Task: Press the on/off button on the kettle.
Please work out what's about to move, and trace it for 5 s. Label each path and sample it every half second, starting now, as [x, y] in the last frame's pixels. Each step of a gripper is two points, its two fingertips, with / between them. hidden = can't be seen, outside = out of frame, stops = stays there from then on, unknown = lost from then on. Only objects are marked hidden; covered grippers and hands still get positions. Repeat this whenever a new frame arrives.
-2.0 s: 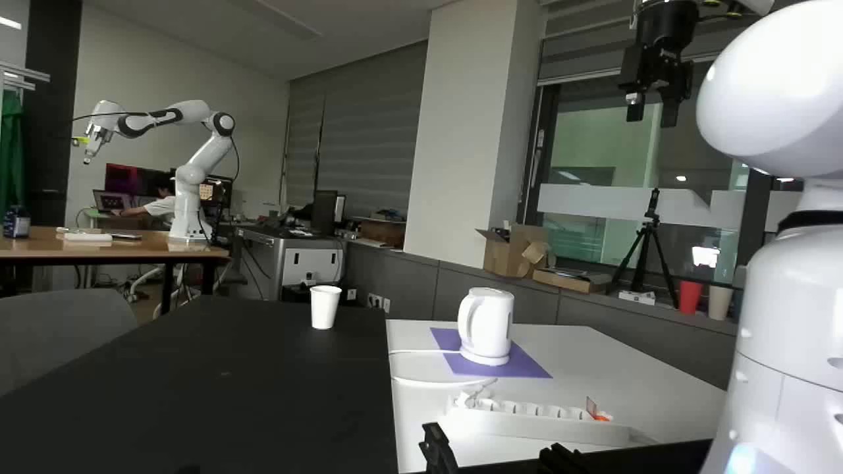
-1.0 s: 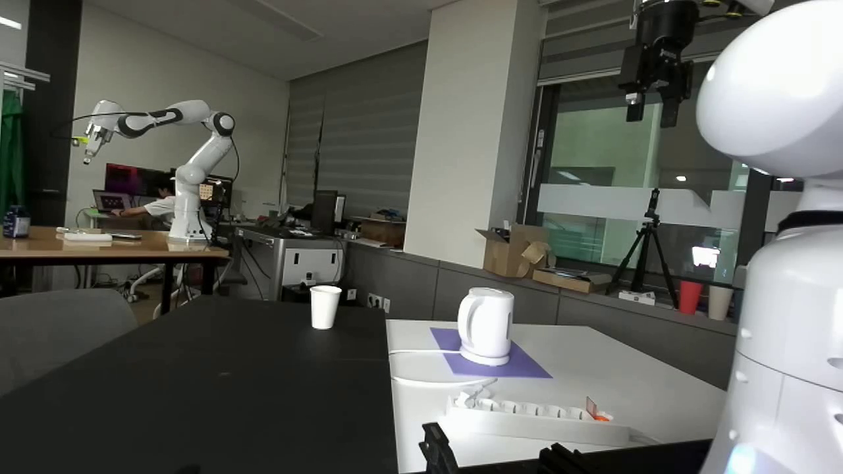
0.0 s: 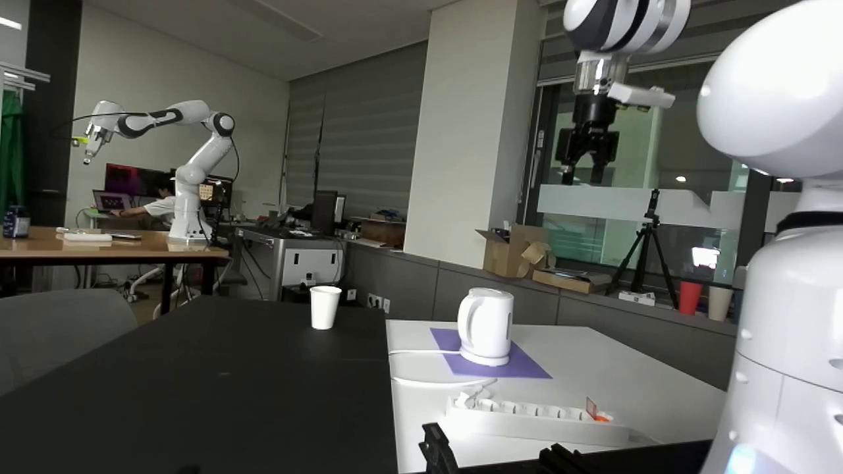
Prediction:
gripper: [593, 183]/[567, 185] [536, 242]/[524, 245] [495, 266]/[495, 266] [489, 272]/[489, 272] [489, 272]/[489, 272] [488, 275]/[487, 275] [476, 285]/[476, 285] [469, 292]/[469, 292] [469, 295]/[469, 295] stops

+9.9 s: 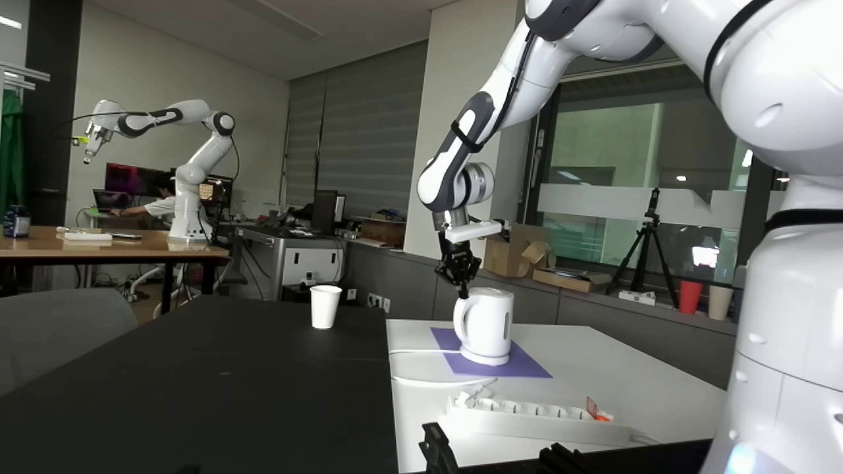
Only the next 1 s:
gripper: [464, 298]/[464, 298] [464, 271]/[463, 271] [466, 259]/[464, 260]

